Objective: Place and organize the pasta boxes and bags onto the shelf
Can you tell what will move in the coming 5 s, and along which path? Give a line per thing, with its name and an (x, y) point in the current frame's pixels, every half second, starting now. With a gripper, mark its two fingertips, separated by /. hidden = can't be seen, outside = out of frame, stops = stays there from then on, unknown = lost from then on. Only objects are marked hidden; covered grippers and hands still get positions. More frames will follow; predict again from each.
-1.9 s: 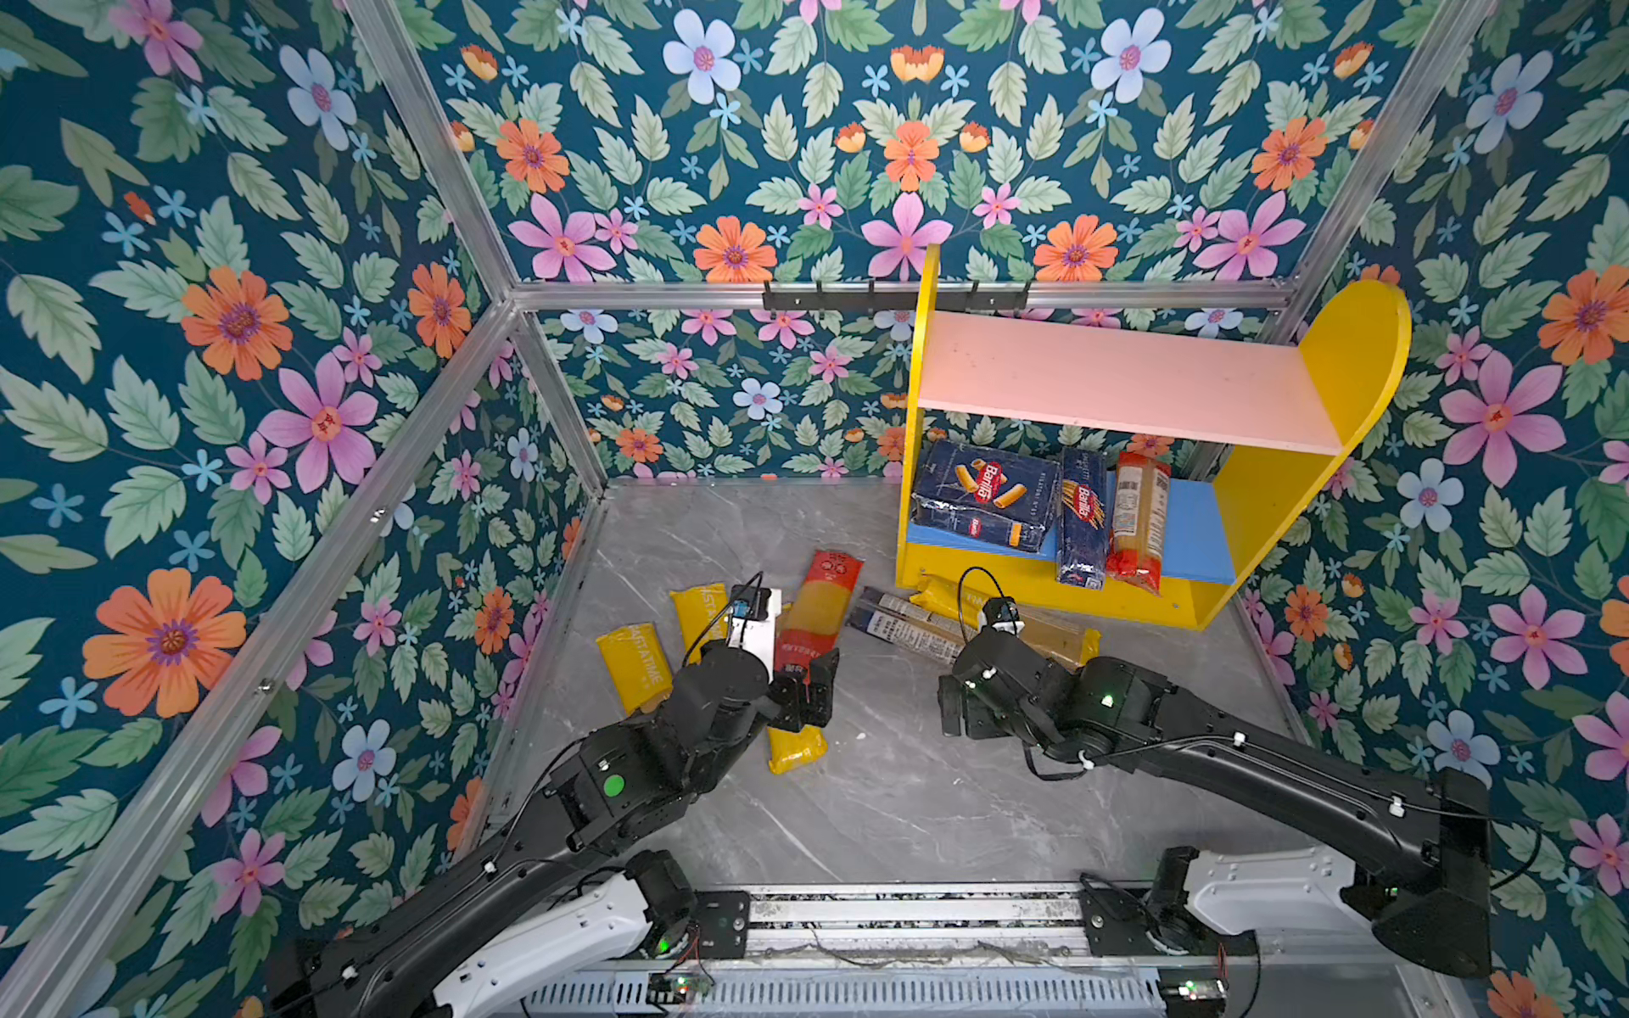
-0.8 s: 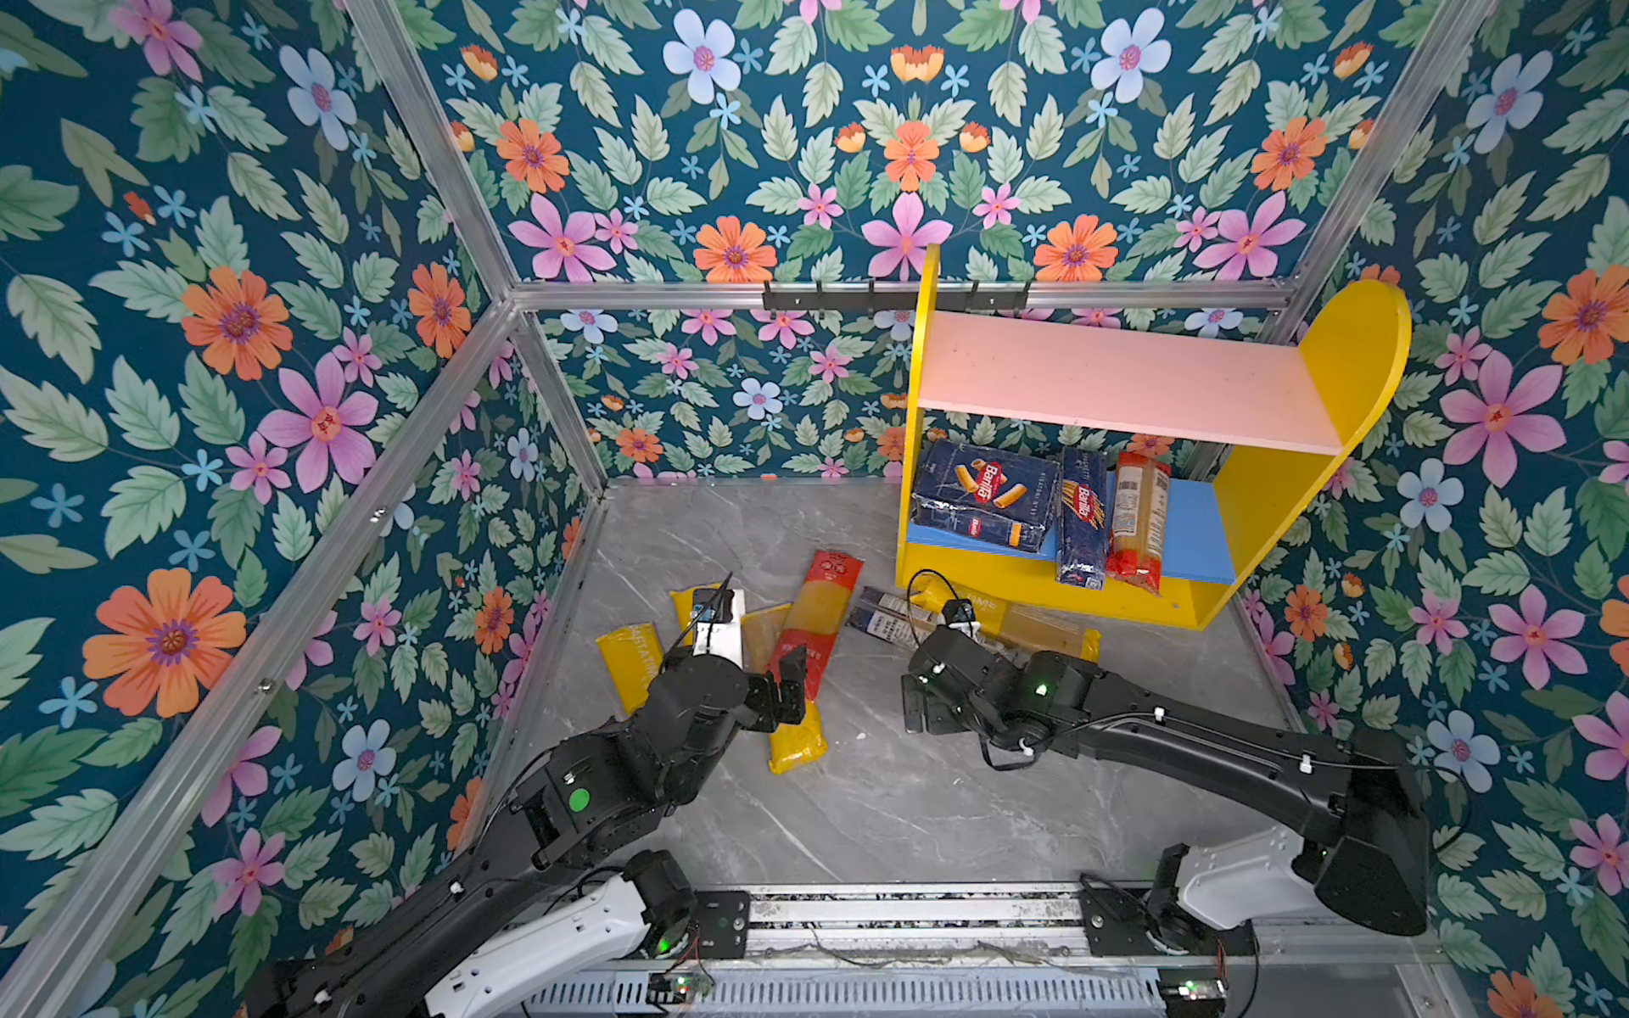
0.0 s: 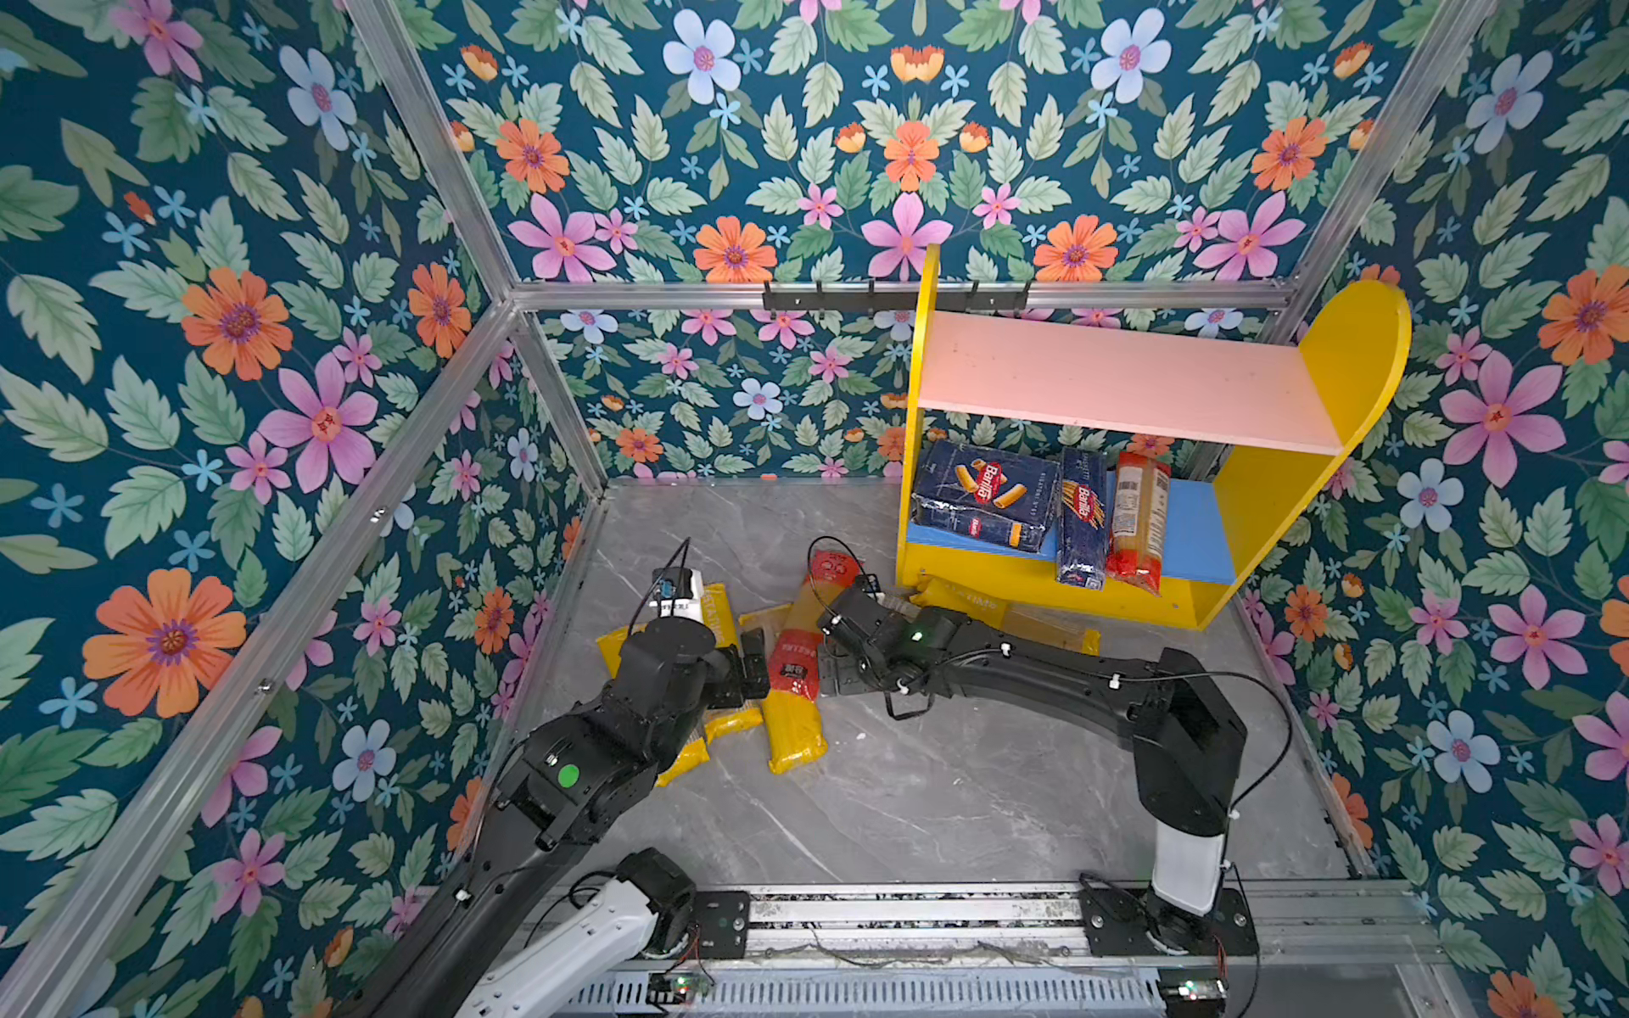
red spaghetti bag: (814, 621) (814, 621) (814, 621) (816, 619) (817, 616) (830, 642) (841, 667) (844, 673) (852, 679) (887, 714) (990, 693)
robot's left gripper: (685, 639)/(762, 635) (654, 645)/(723, 627) (656, 647)/(724, 629) (656, 646)/(724, 630) (657, 647)/(725, 630) (659, 645)/(726, 629) (663, 644)/(730, 629) (655, 643)/(724, 628) (654, 647)/(723, 632) (656, 648)/(725, 634) (688, 643)/(749, 630)
robot's right gripper: (828, 668)/(893, 660) (784, 652)/(846, 649) (782, 657)/(842, 658) (771, 645)/(831, 648) (771, 640)/(831, 643) (816, 659)/(841, 659) (847, 717)/(890, 711) (831, 709)/(887, 698) (854, 703)/(869, 702) (889, 745)/(907, 741) (983, 721)/(1003, 719)

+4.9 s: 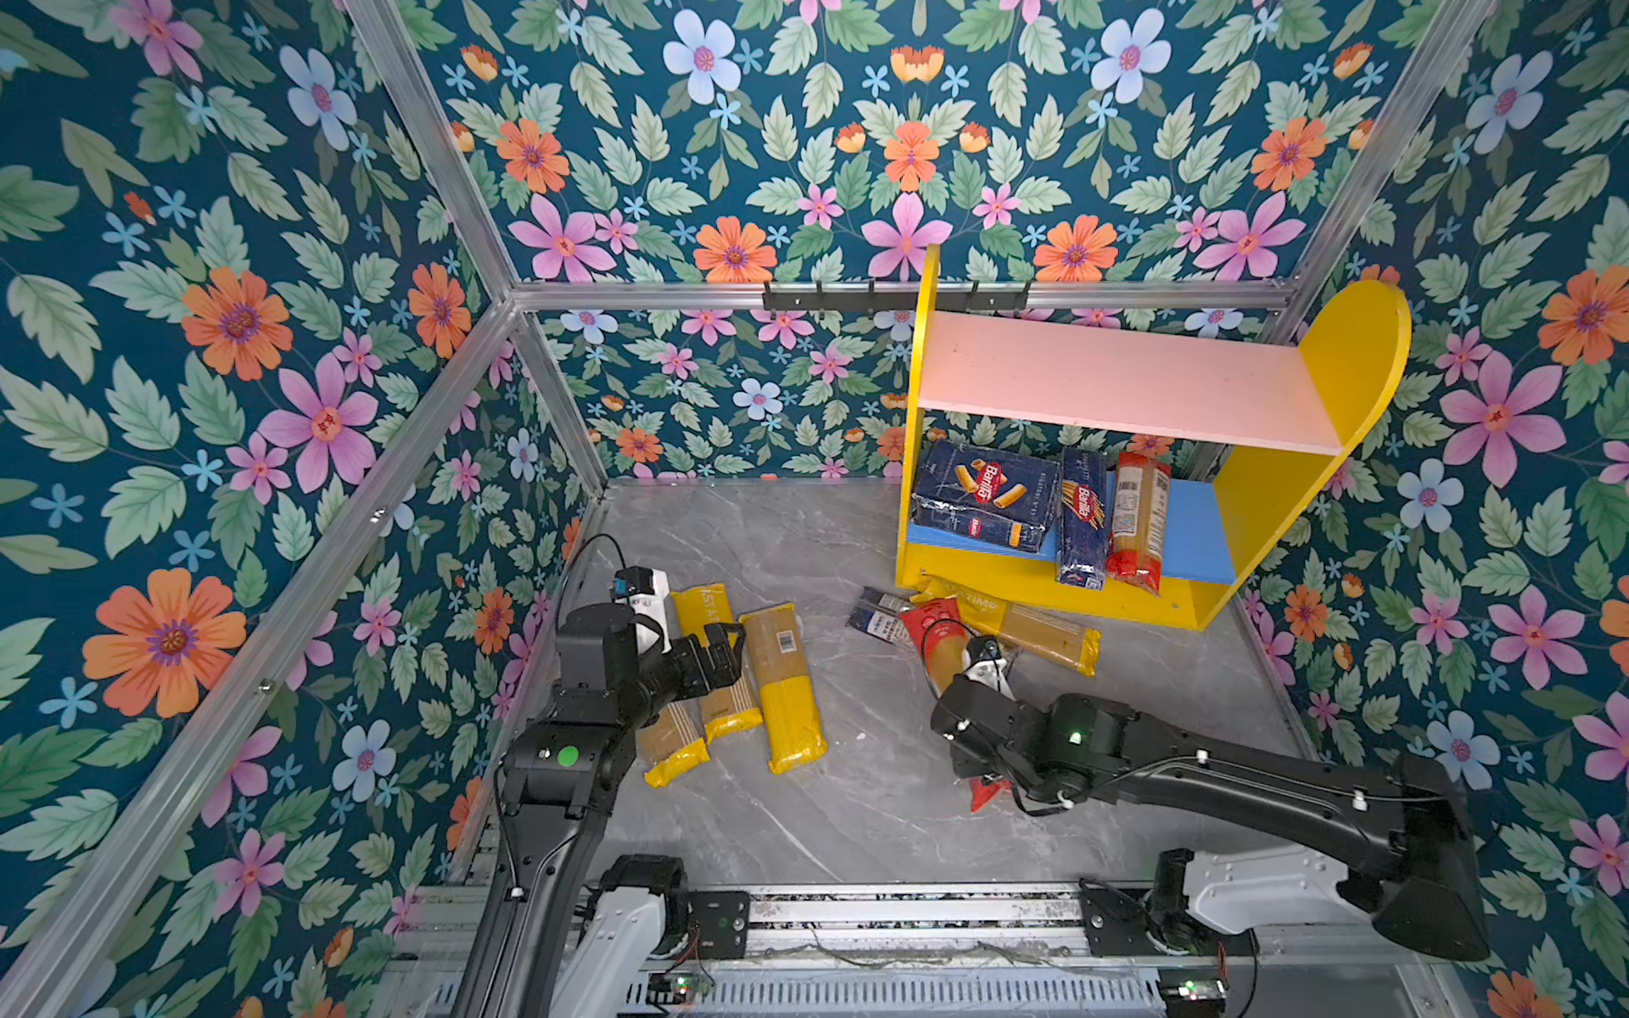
red spaghetti bag: (962, 700) (1100, 664) (1132, 631) (1165, 597) (1192, 566) (1196, 547) (1189, 529) stops
robot's left gripper: (679, 643)/(743, 630) (771, 643)/(830, 647) (855, 616)/(918, 632) (867, 595)/(931, 614) (867, 593)/(930, 613) (862, 592)/(924, 612) (854, 586)/(916, 604) (850, 585)/(911, 603) (850, 581)/(911, 598) (846, 579)/(909, 596) (828, 602)/(891, 618)
robot's right gripper: (960, 728)/(980, 725) (1082, 696)/(1104, 700) (1149, 665)/(1170, 672) (1168, 611)/(1188, 619) (1181, 590)/(1199, 599) (1181, 573)/(1199, 581) (1182, 551)/(1199, 558) (1179, 536)/(1197, 542) (1177, 532)/(1220, 547) (1175, 535)/(1230, 558) (1146, 571)/(1206, 598)

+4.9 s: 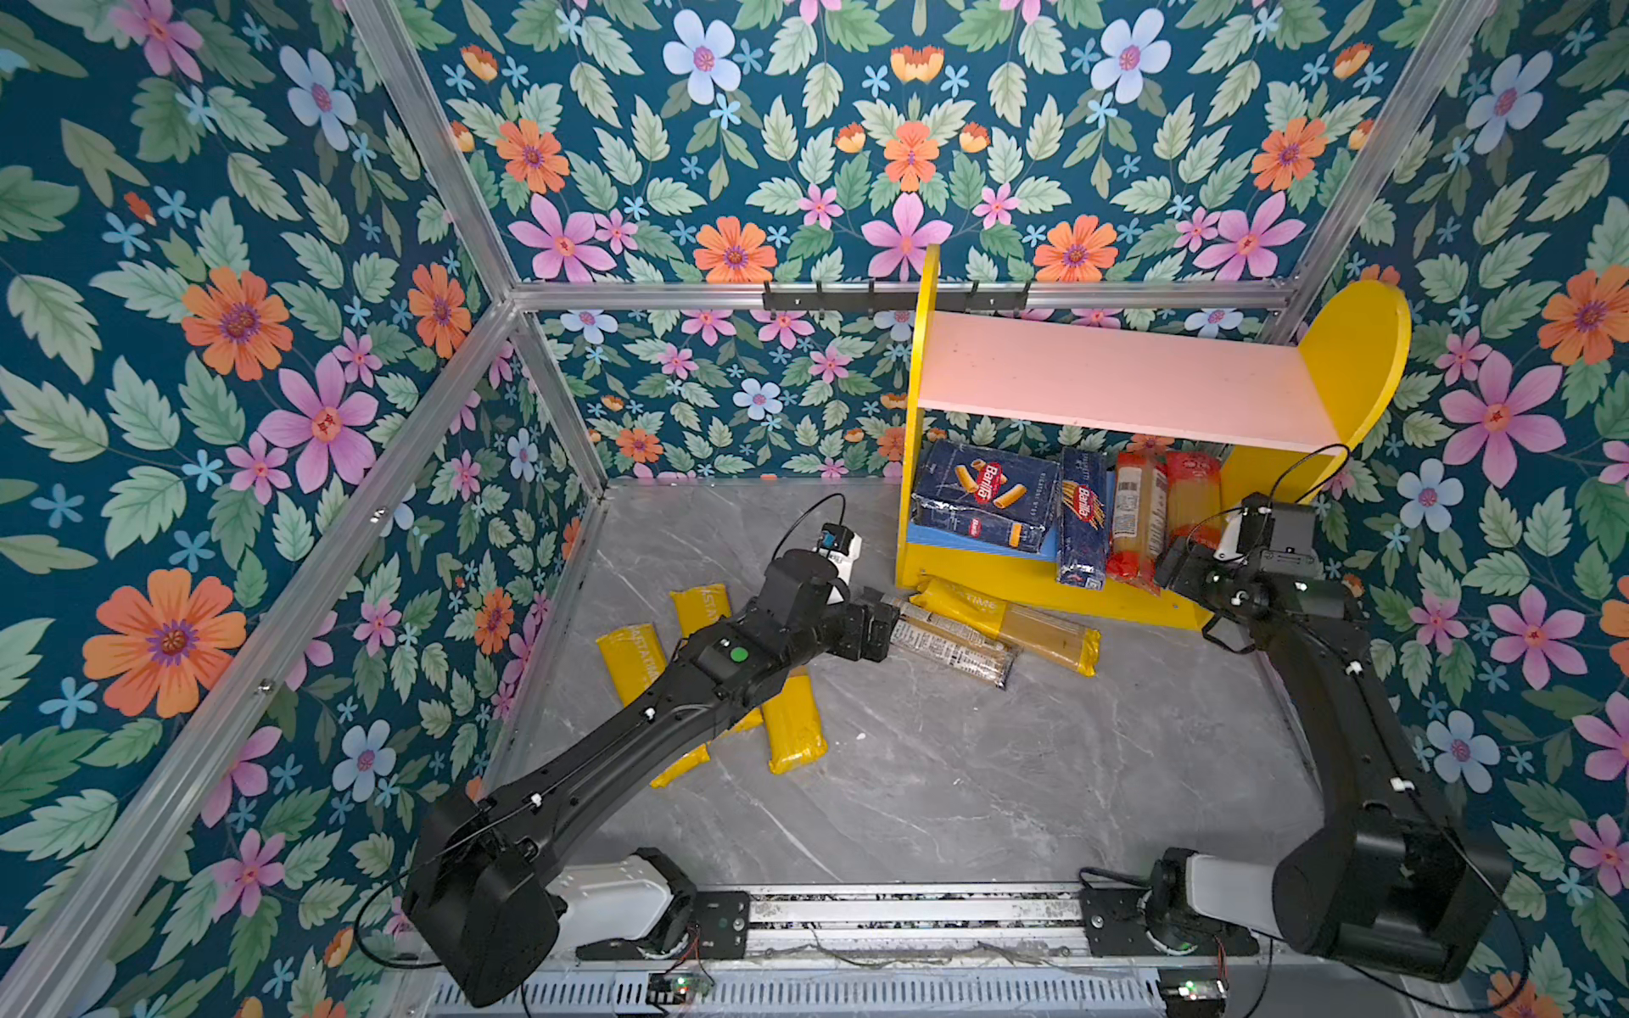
clear and navy spaghetti bag: (932, 636) (932, 636) (932, 636) (924, 642) (910, 652) (896, 662) (888, 663) (884, 662) (883, 660) (898, 684) (923, 694)
robot's left gripper: (833, 595)/(896, 612) (792, 646)/(856, 658) (752, 683)/(817, 686) (748, 668)/(815, 666) (736, 656)/(804, 652) (738, 657)/(806, 654) (720, 669)/(789, 664) stops
robot's right gripper: (1160, 561)/(1219, 588) (1058, 652)/(1125, 667) (981, 714)/(1050, 716) (971, 661)/(1034, 672) (950, 634)/(1006, 645) (889, 695)/(947, 696) (873, 724)/(933, 714) (869, 710)/(929, 698) (892, 705)/(913, 703) (898, 726)/(919, 723) (923, 728)/(945, 725)

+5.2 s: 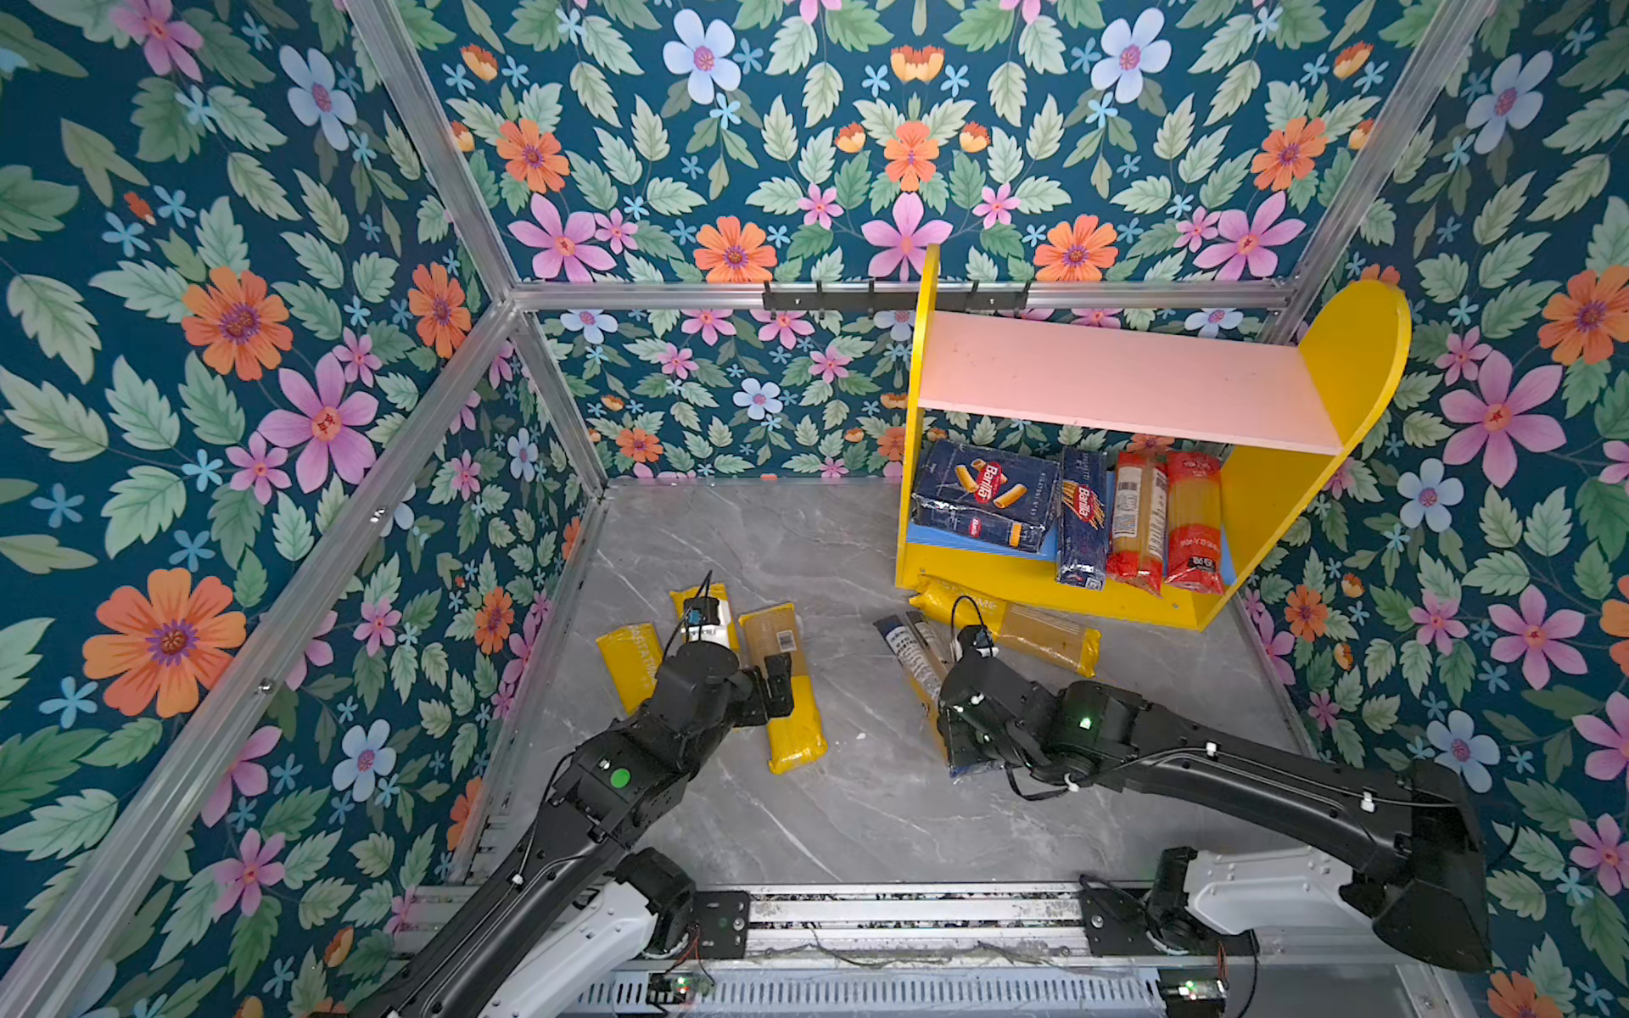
clear and navy spaghetti bag: (934, 690) (952, 677) (963, 664) (963, 658) (956, 663) (949, 671) (937, 661) (945, 645) (955, 617) (961, 601) (965, 590)
robot's left gripper: (720, 664)/(789, 659) (731, 660)/(799, 656) (753, 650)/(820, 647) (787, 650)/(849, 649) (842, 664)/(892, 667) (893, 650)/(917, 650) (942, 633)/(954, 629) (958, 621)/(961, 620) (965, 600)/(969, 600) (976, 580)/(981, 579) (982, 573)/(987, 573)
robot's right gripper: (941, 723)/(963, 720) (967, 710)/(989, 707) (983, 696)/(1004, 692) (986, 682)/(1006, 679) (979, 683)/(998, 681) (977, 688)/(994, 687) (958, 674)/(972, 673) (971, 684)/(984, 682) (967, 693)/(1004, 686) (949, 689)/(988, 678) (944, 674)/(962, 670)

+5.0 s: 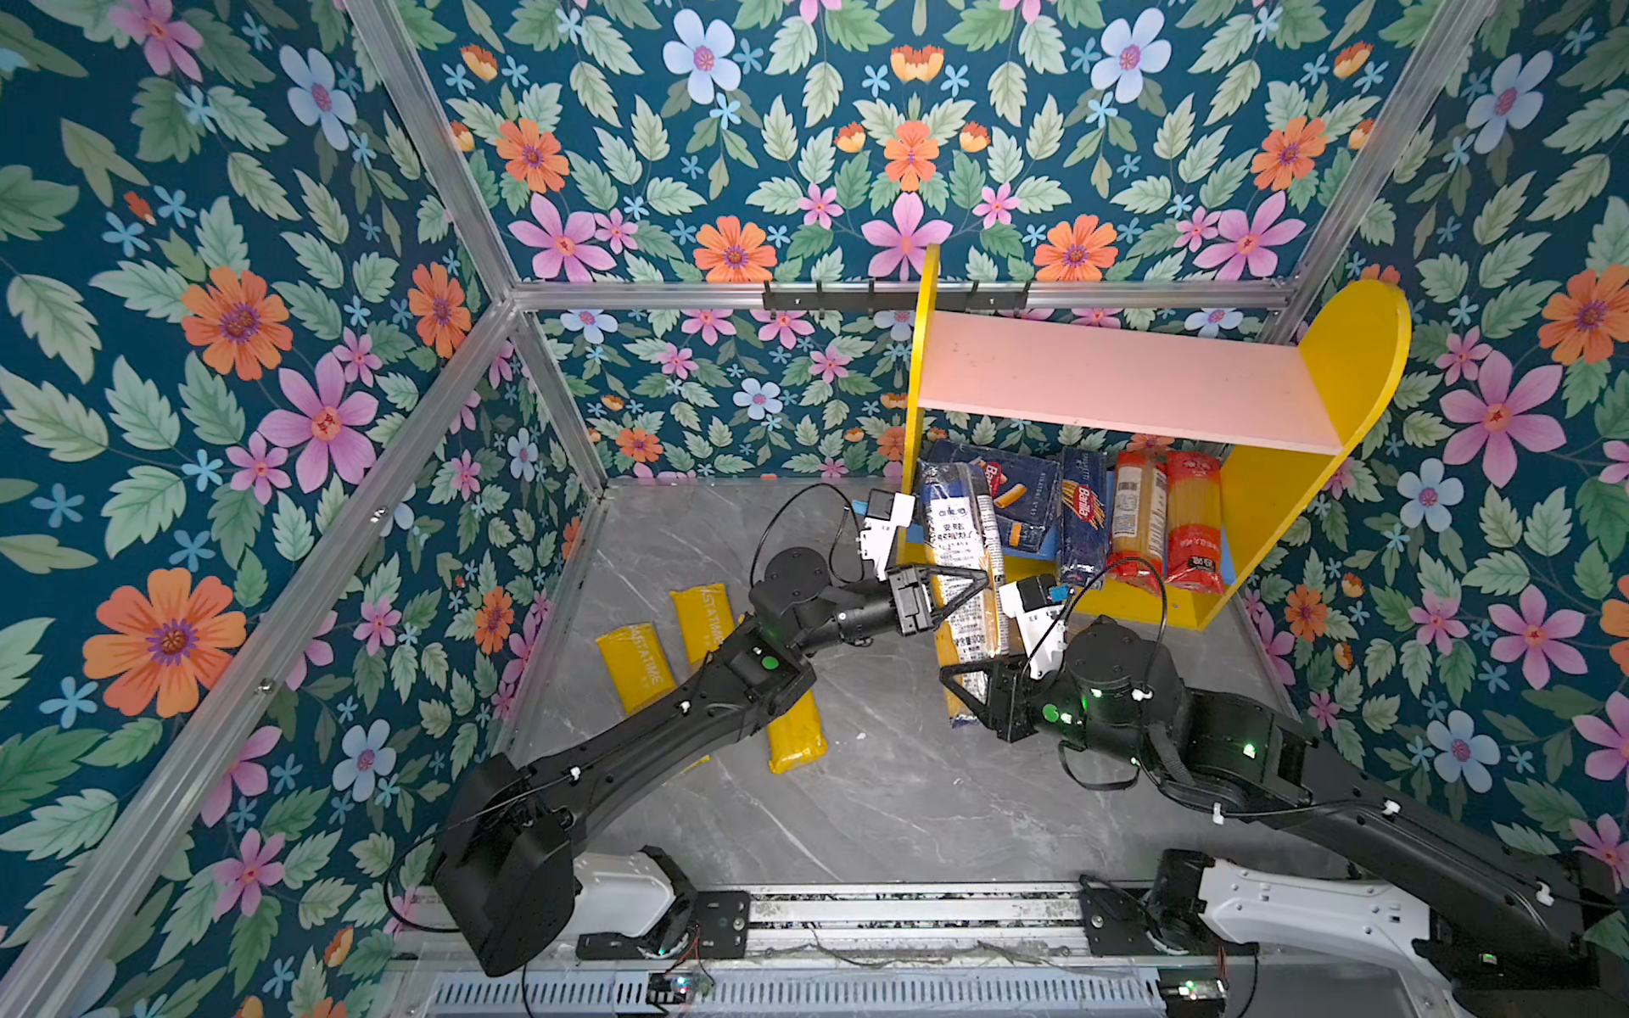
clear and navy spaghetti bag: (965, 590) (966, 586) (1003, 546) (1119, 415) (1219, 350) (1268, 366) (1289, 378) (1272, 395) stops
robot's left gripper: (982, 574)/(987, 574) (942, 556)/(975, 559) (817, 520)/(869, 521) (756, 558)/(824, 560) (760, 564)/(828, 568) (779, 567)/(843, 571) (786, 561)/(850, 566) (788, 556)/(851, 561) (775, 558)/(840, 563) (737, 613)/(804, 613) (718, 648)/(786, 641)
robot's right gripper: (944, 674)/(962, 670) (945, 679)/(967, 674) (970, 630)/(993, 628) (1050, 422)/(1079, 428) (1181, 428)/(1212, 438) (1236, 439)/(1268, 448) (1259, 425)/(1290, 436) (1260, 407)/(1310, 424) (1276, 412)/(1368, 442) (1195, 567)/(1273, 596) (1134, 658)/(1189, 689)

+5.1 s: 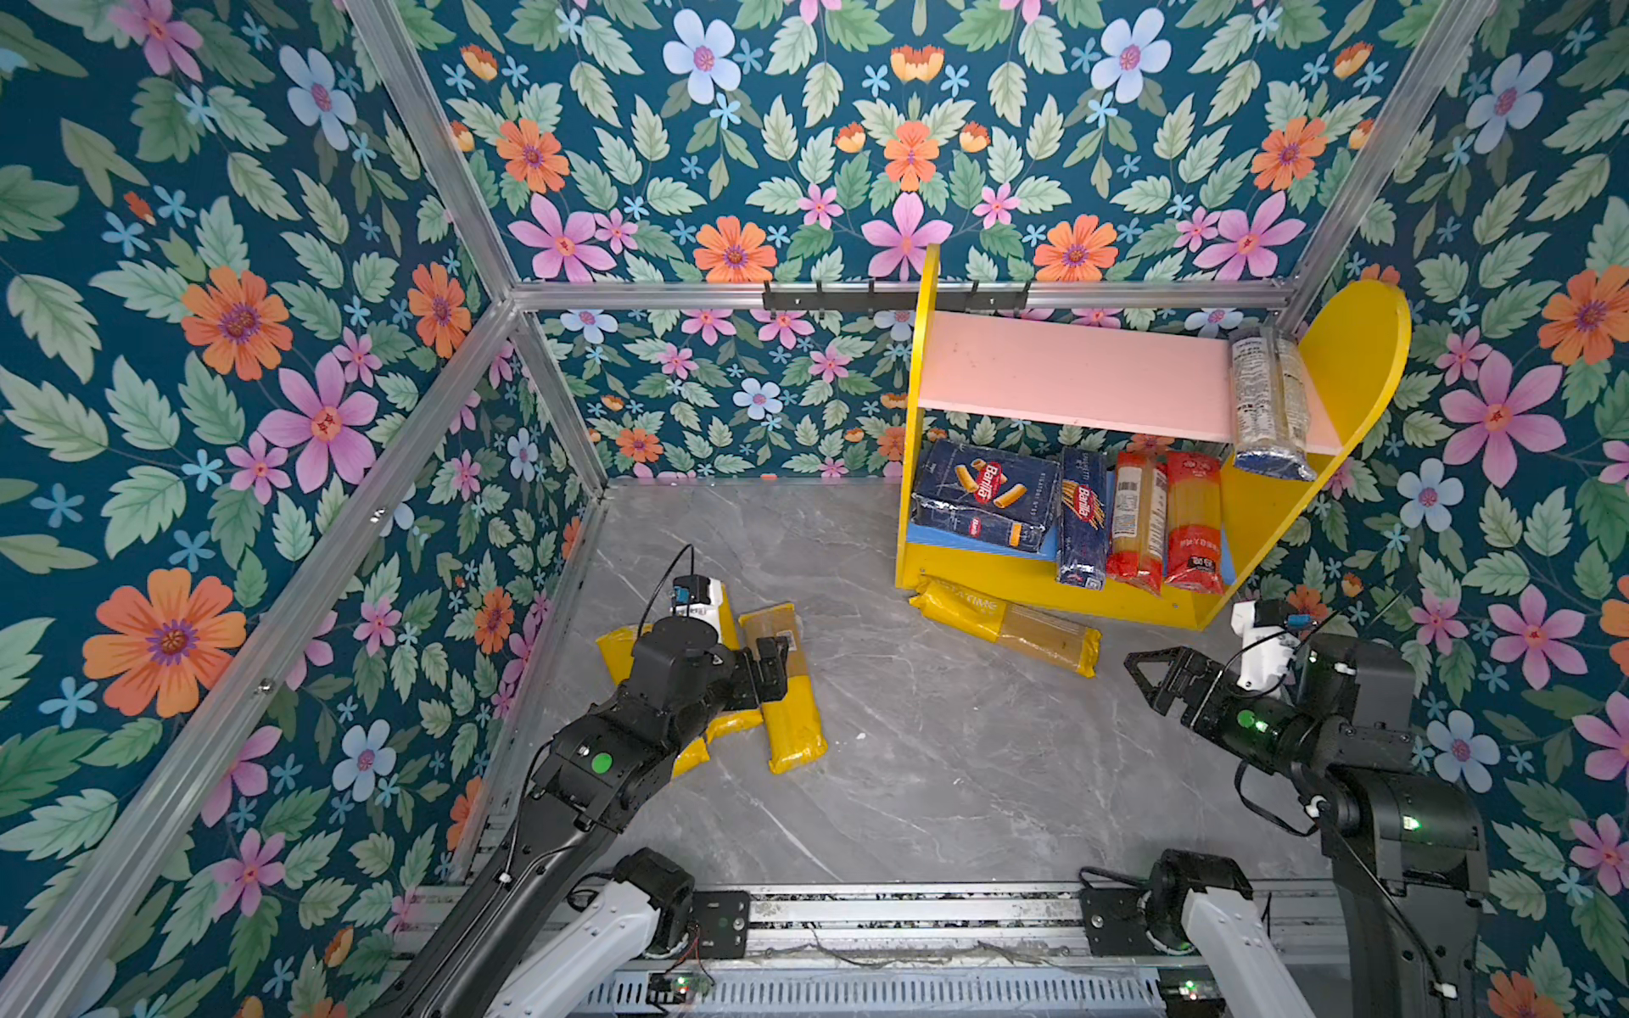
yellow spaghetti bag: (781, 687) (781, 687) (781, 687) (783, 686) (788, 683) (793, 679) (802, 669) (802, 669) (802, 669) (802, 664) (843, 705)
robot's left gripper: (718, 649)/(786, 643) (712, 625)/(784, 619) (652, 647)/(715, 622) (627, 658)/(689, 626) (622, 672)/(685, 639) (621, 676)/(684, 642) (626, 678)/(688, 645) (629, 677)/(690, 643) (633, 673)/(693, 639) (642, 671)/(699, 638) (646, 668)/(703, 635)
robot's right gripper: (1128, 658)/(1182, 688) (1024, 624)/(1089, 623) (874, 698)/(936, 676) (808, 741)/(868, 713) (779, 754)/(839, 727) (759, 752)/(821, 725) (799, 744)/(860, 723) (789, 740)/(848, 709) (788, 724)/(845, 698) (808, 707)/(826, 701) (849, 737)/(870, 728)

